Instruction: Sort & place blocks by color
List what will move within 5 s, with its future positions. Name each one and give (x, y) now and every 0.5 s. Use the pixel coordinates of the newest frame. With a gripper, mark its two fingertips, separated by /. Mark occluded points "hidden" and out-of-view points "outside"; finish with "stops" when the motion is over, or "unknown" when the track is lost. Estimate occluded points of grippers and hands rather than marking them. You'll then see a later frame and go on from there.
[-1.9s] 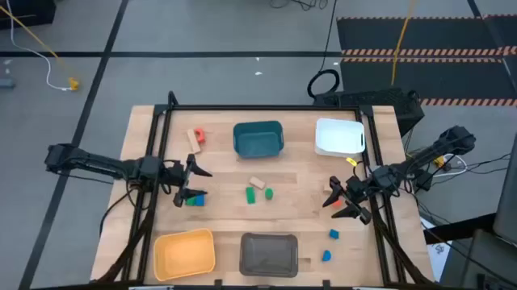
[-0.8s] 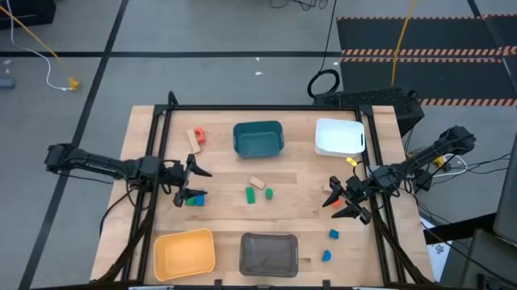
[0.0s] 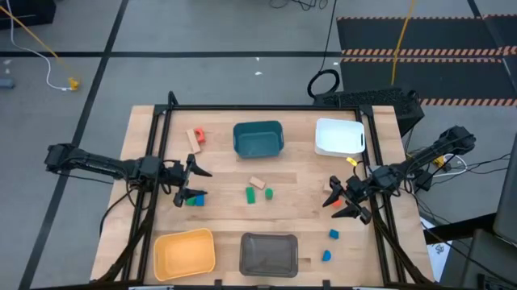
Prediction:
robot's right gripper: (331, 218)/(323, 208) (334, 215)/(326, 205) (327, 195)/(321, 184) (316, 185)/(315, 171) (316, 177)/(318, 161) (331, 183)/(335, 169) (333, 190)/(336, 175) (329, 192)/(332, 178) (327, 192)/(330, 180) (327, 189)/(328, 184) (320, 175)/(322, 169)

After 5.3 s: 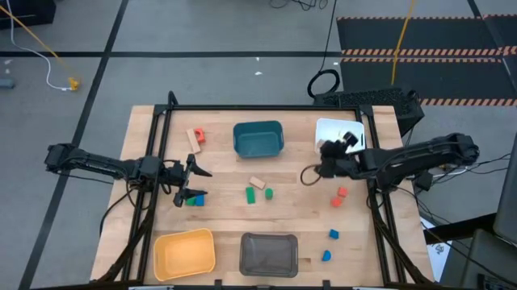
short wooden block: (323, 147) hidden hidden hidden (340, 135) stops
red cube: (336, 201) (336, 201) (336, 201) (336, 201) (336, 201) hidden hidden hidden (353, 211) stops
robot's right gripper: (322, 145)/(326, 141) (333, 130)/(339, 127) (330, 134)/(338, 130) (316, 158)/(322, 152) (322, 190)/(328, 183) (332, 201)/(336, 195) (334, 204)/(339, 197) (337, 199)/(342, 191) (343, 194)/(350, 184) (343, 195)/(350, 185) (344, 194)/(347, 189)

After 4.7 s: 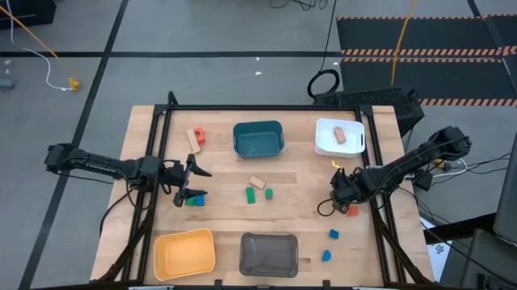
small red block: hidden hidden (329, 194) (310, 192) (298, 186) (294, 179) (294, 178) (293, 178) (292, 174) (290, 169) (279, 172)
robot's left gripper: (212, 177)/(208, 193) (212, 177)/(208, 193) (212, 177)/(208, 193) (212, 175)/(207, 192) (205, 161)/(202, 179) (192, 149)/(192, 169) (194, 147)/(194, 166) (194, 147)/(194, 165) (196, 145)/(194, 164) (231, 156)/(232, 172) (248, 169)/(248, 183)
robot's right gripper: (343, 195)/(350, 186) (344, 194)/(347, 189) (322, 198)/(324, 193) (303, 199)/(304, 194) (300, 188)/(301, 182) (292, 181)/(293, 176) (292, 182)/(293, 176) (292, 182)/(293, 177) (292, 182)/(293, 176) (288, 175)/(289, 169) (277, 178)/(278, 172)

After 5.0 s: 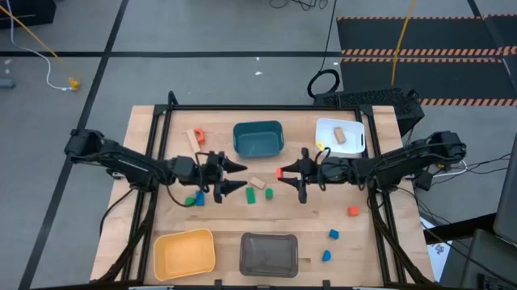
small red block: (279, 172) (272, 180) (271, 192) (271, 193) (271, 191) (271, 190) (271, 189) (270, 194) hidden hidden hidden
robot's left gripper: (248, 169)/(248, 183) (255, 175)/(254, 187) (268, 182)/(266, 194) (270, 183)/(268, 194) (276, 184)/(275, 196) (276, 186)/(276, 192) (276, 186)/(276, 191) (276, 192)/(275, 197) (263, 213)/(262, 217) (229, 231)/(230, 235) (186, 245)/(191, 249)
robot's right gripper: (277, 178)/(278, 172) (271, 185)/(271, 177) (271, 195)/(269, 186) (271, 195)/(269, 187) (270, 194)/(269, 186) (270, 192)/(269, 184) (270, 194)/(269, 179) (284, 189)/(285, 175) (295, 193)/(296, 181) stops

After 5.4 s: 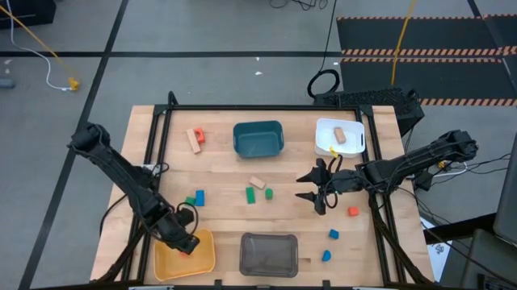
red cube: (353, 211) (353, 211) (353, 211) (353, 211) hidden hidden hidden hidden hidden (290, 199) (277, 201)
robot's left gripper: (181, 245)/(188, 250) (191, 244)/(197, 249) (228, 211)/(229, 218) (234, 200)/(235, 210) (236, 196)/(237, 205) (236, 194)/(238, 202) (237, 192)/(238, 201) (237, 190)/(239, 198) (243, 193)/(246, 201) (258, 197)/(259, 205) (265, 198)/(266, 206)
robot's right gripper: (295, 193)/(297, 181) (302, 188)/(306, 178) (334, 192)/(343, 186) (346, 203)/(355, 196) (349, 215)/(354, 205) (353, 217)/(355, 205) (353, 214)/(354, 206) (345, 217)/(346, 211) (312, 204)/(313, 198) (291, 202)/(291, 194) (277, 207)/(278, 200)

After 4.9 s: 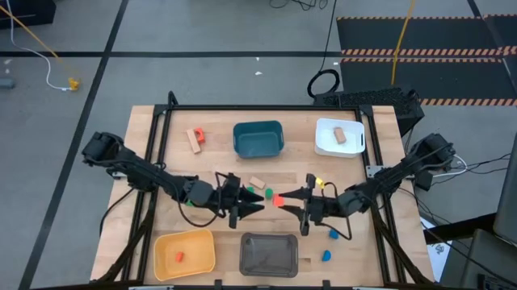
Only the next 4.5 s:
red cube: (278, 201) (275, 203) (274, 201) (272, 199) (271, 196) (270, 196) (266, 203) (258, 220) (249, 238) (236, 254)
robot's left gripper: (264, 199)/(264, 207) (268, 196)/(269, 204) (268, 201)/(268, 211) (270, 191)/(270, 203) (269, 189)/(271, 196) (270, 192)/(271, 196) (269, 193)/(270, 196) (267, 190)/(268, 194) (248, 236)/(248, 238) (234, 246)/(236, 248)
robot's right gripper: (279, 205)/(279, 198) (274, 207)/(275, 200) (274, 208)/(275, 201) (273, 204)/(273, 197) (271, 201)/(271, 194) (271, 201)/(271, 194) (271, 209)/(272, 191) (287, 216)/(289, 197) (301, 221)/(303, 203) (297, 214)/(300, 196)

